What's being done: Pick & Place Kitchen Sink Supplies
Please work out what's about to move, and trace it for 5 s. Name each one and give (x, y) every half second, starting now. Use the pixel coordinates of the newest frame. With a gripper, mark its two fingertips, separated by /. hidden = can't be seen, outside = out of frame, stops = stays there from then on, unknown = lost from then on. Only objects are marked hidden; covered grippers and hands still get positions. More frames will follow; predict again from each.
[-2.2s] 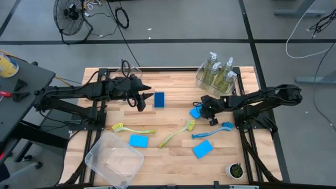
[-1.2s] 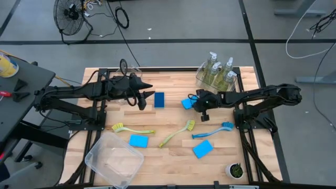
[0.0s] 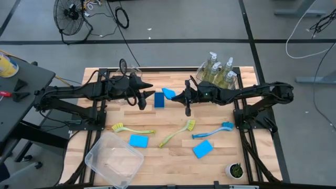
light blue sponge: (170, 94) (171, 96) (173, 98) (172, 94) (175, 92) (179, 95) (180, 98) (180, 100) (179, 101) (178, 100) (176, 102)
robot's left gripper: (153, 85)/(156, 91) (158, 88)/(159, 94) (159, 94)/(159, 100) (159, 94)/(159, 100) (159, 90)/(160, 96) (165, 93)/(164, 100) (167, 93)/(165, 99) (174, 97)/(172, 103) (175, 94)/(172, 102) (174, 96)/(171, 105) (177, 97)/(174, 105)
robot's right gripper: (171, 99)/(171, 99) (172, 104)/(172, 104) (179, 103)/(179, 103) (178, 100)/(178, 100) (179, 96)/(179, 96) (184, 96)/(184, 96) (186, 102)/(186, 102) (186, 102)/(186, 102) (186, 103)/(186, 103) (184, 102)/(184, 102) (180, 104)/(180, 104)

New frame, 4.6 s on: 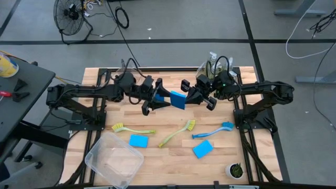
light blue sponge: (178, 100) (175, 102) (175, 103) (175, 103) (170, 99) (158, 90) (146, 79) (137, 70) (125, 70) (124, 74) (133, 82)
robot's left gripper: (175, 96)/(171, 104) (177, 98)/(173, 106) (176, 100)/(174, 104) (175, 102)/(175, 103) (173, 102)/(172, 102) (158, 88)/(158, 89) (146, 80)/(146, 81) (137, 68)/(137, 68) (127, 68)/(128, 68) (125, 71)/(126, 72) (123, 73)/(130, 77)
robot's right gripper: (184, 102)/(184, 102) (180, 104)/(180, 104) (181, 104)/(181, 104) (181, 105)/(181, 104) (183, 104)/(179, 101) (183, 98)/(178, 95) (176, 93)/(173, 91) (174, 91)/(172, 88) (174, 91)/(172, 89) (174, 91)/(171, 88) (170, 88)/(169, 86)

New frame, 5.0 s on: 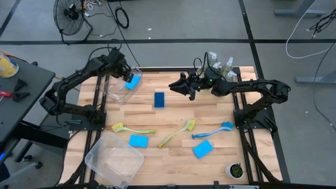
light blue sponge: (203, 149) (203, 149) (203, 149) (203, 149) (203, 149) (203, 149) (203, 149) (202, 149) (199, 147) (196, 145) (187, 135)
robot's left gripper: (123, 73)/(130, 77) (133, 62)/(139, 66) (152, 70)/(155, 76) stops
robot's right gripper: (170, 88)/(169, 86) (172, 93)/(170, 90) (178, 105)/(175, 102) (183, 127)/(181, 124) (197, 142)/(195, 138) (200, 148)/(197, 142) (200, 149)/(196, 144) (199, 151)/(196, 146) (199, 150)/(198, 149) (196, 150)/(196, 150) (183, 131)/(183, 131)

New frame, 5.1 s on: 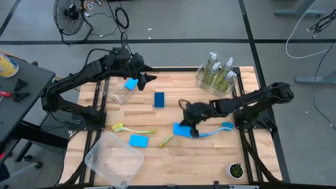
light blue sponge: (183, 130) (173, 99) (175, 76) (175, 75) (175, 73) (175, 73) (175, 73) (172, 72) (155, 65) (135, 66) (124, 67)
robot's left gripper: (154, 70)/(157, 78) (154, 70)/(157, 77) (161, 70)/(165, 77) (166, 70)/(171, 78) (169, 71)/(175, 79) (171, 72)/(176, 79) (173, 75)/(174, 76) (171, 74)/(171, 75) (154, 67)/(154, 68) (133, 70)/(133, 71) (121, 69)/(122, 70)
robot's right gripper: (180, 126)/(180, 126) (173, 94)/(173, 94) (177, 72)/(177, 72) (179, 67)/(179, 67) (179, 67)/(179, 67) (178, 69)/(178, 69) (178, 69)/(178, 69) (175, 72)/(178, 69) (175, 72)/(182, 66) (175, 75)/(180, 70) (174, 76)/(179, 71)

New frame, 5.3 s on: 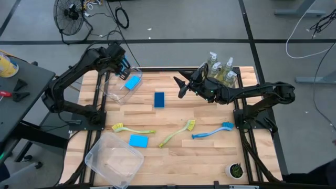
light blue sponge: (122, 67) (123, 70) (124, 78) (123, 81) stops
robot's left gripper: (119, 68)/(120, 69) (122, 70)/(122, 71) (119, 73)/(121, 74) (116, 71)/(123, 76) (129, 78)/(135, 82) (148, 86)/(154, 89) (151, 93)/(158, 96) (154, 96)/(161, 99) (153, 96)/(160, 98) (155, 97)/(162, 99) (156, 98)/(161, 100)
robot's right gripper: (174, 77)/(179, 71) (174, 77)/(179, 71) (174, 77)/(178, 72) (173, 78)/(178, 72) (173, 87)/(177, 82) (173, 90)/(176, 84) (178, 91)/(181, 85) (185, 91)/(188, 84) stops

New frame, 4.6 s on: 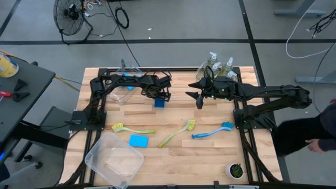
dark blue sponge: (160, 100) (160, 100) (160, 100) (159, 100) (157, 88) (143, 85) (126, 83) (118, 85) (116, 89) stops
robot's left gripper: (155, 98)/(162, 100) (156, 98)/(160, 99) (156, 98)/(158, 98) (156, 98)/(156, 98) (154, 87)/(154, 87) (136, 68)/(136, 68) (120, 74)/(120, 74) (115, 82)/(115, 82) (114, 84)/(114, 84) (112, 80)/(118, 84) (122, 74)/(129, 78)

